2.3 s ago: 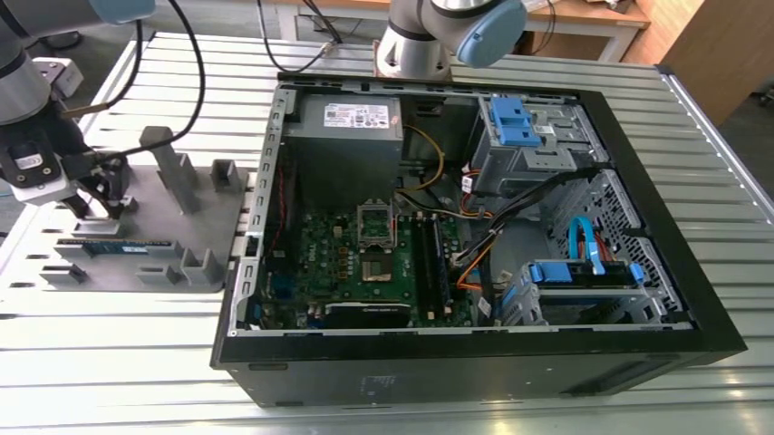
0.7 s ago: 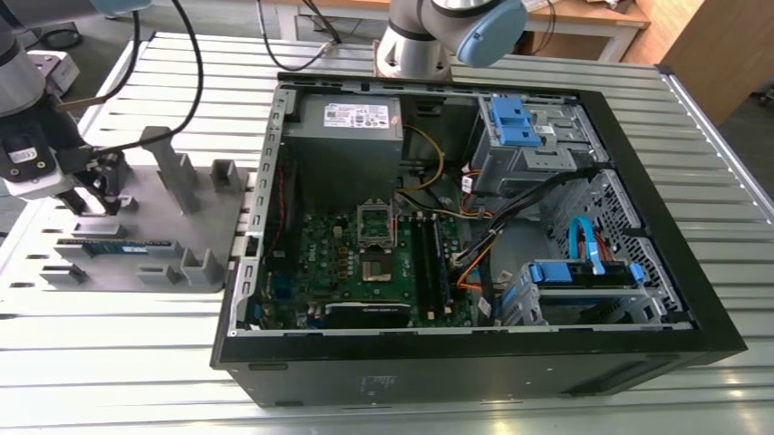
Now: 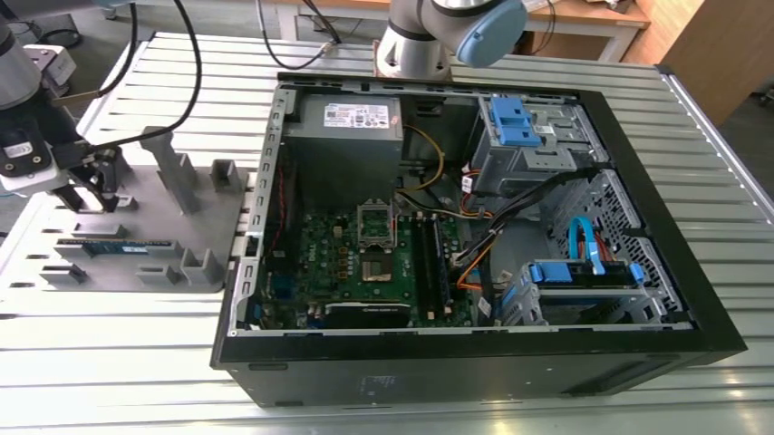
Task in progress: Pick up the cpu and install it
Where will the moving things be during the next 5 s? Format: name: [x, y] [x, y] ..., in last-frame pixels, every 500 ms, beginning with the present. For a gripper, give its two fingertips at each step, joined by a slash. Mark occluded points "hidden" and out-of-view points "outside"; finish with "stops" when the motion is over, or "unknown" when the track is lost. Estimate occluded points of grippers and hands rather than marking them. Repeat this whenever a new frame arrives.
square CPU chip: [92, 210] [91, 209] [89, 208] [87, 205] [82, 199] [77, 193] [71, 186] [64, 179] [59, 172] stops
gripper: [121, 217]/[91, 217] [119, 215]/[89, 215] [119, 215]/[89, 215] [116, 212]/[86, 212] [111, 206]/[81, 206] [106, 200]/[75, 200] [100, 193]/[68, 193] [94, 186]/[62, 186] [91, 181]/[57, 181] stops

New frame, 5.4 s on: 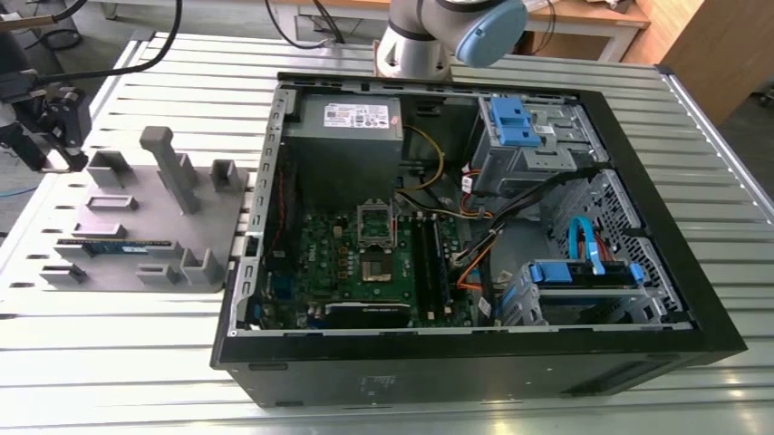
square CPU chip: [56, 169] [53, 168] [51, 165] [47, 159] [46, 158] [46, 158] [45, 157] stops
gripper: [88, 178]/[55, 178] [87, 177]/[53, 177] [84, 173]/[50, 173] [80, 168]/[45, 168] [79, 168]/[45, 168] [79, 168]/[45, 167] [78, 167]/[44, 167] [77, 165]/[42, 165] stops

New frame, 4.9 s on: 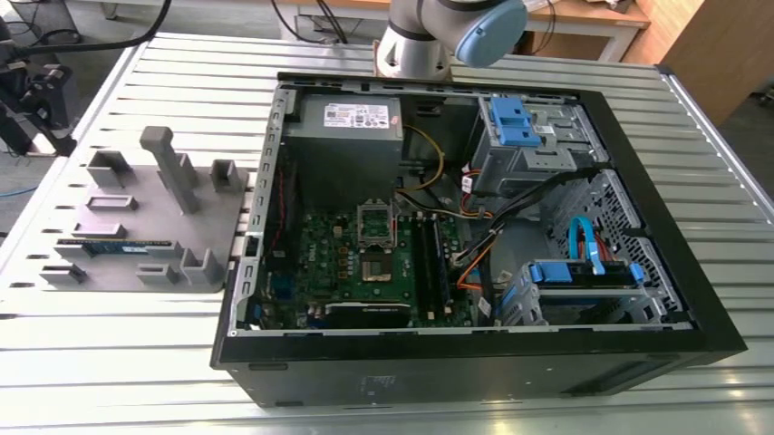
square CPU chip: [42, 153] [38, 149] [34, 145] [33, 144] [33, 144] [32, 142] [30, 139] [28, 134] [26, 130] [24, 126] [26, 123]
gripper: [75, 163]/[40, 163] [71, 158]/[36, 158] [68, 155]/[32, 154] [68, 154]/[32, 154] [69, 154]/[33, 154] [69, 153]/[33, 153] [64, 147]/[27, 147] [57, 139]/[19, 138] [53, 135]/[15, 135] [55, 135]/[17, 135] [61, 135]/[24, 135]

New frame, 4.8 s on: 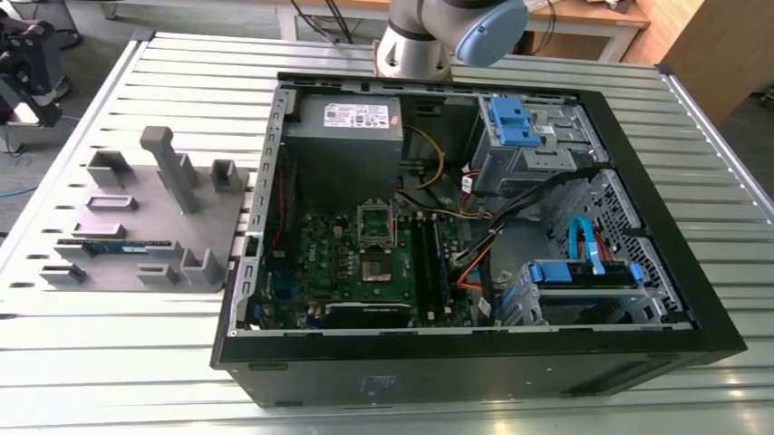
square CPU chip: [23, 123] [30, 123] [36, 123] [44, 123] [52, 124] [57, 124] [62, 124] [65, 124] [68, 124] [72, 125] [77, 126]
gripper: [59, 135]/[21, 135] [65, 135]/[27, 135] [71, 135]/[33, 135] [79, 135]/[41, 135] [87, 135]/[49, 135] [92, 135]/[55, 135] [96, 135]/[58, 135] [98, 135]/[60, 135] [100, 135]/[62, 135] [104, 135]/[67, 134] [109, 135]/[72, 134]

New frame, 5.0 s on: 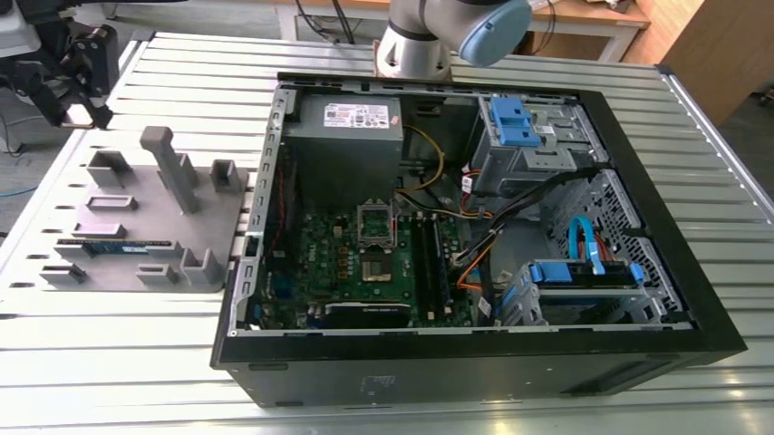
square CPU chip: [77, 126] [79, 126] [81, 126] [83, 126] [89, 126] [94, 126] [99, 126] [103, 126] [109, 126] [115, 126] [121, 127]
gripper: [109, 135]/[72, 134] [111, 135]/[73, 134] [112, 134]/[74, 134] [115, 135]/[77, 134] [119, 135]/[81, 134] [123, 135]/[86, 134] [128, 135]/[91, 134] [133, 135]/[96, 134] [138, 135]/[101, 134] [144, 135]/[107, 134] [151, 135]/[114, 134]

